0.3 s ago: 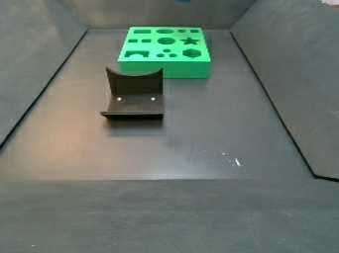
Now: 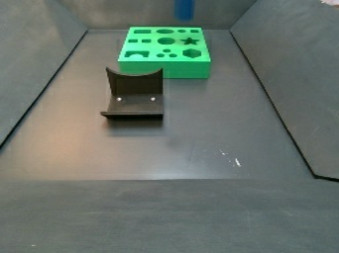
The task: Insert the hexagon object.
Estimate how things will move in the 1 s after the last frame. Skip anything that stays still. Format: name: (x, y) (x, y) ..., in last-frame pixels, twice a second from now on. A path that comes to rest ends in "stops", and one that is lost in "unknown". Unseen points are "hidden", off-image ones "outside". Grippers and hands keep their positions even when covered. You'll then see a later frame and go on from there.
blue hexagonal peg: (184, 7) (186, 22) (198, 26)

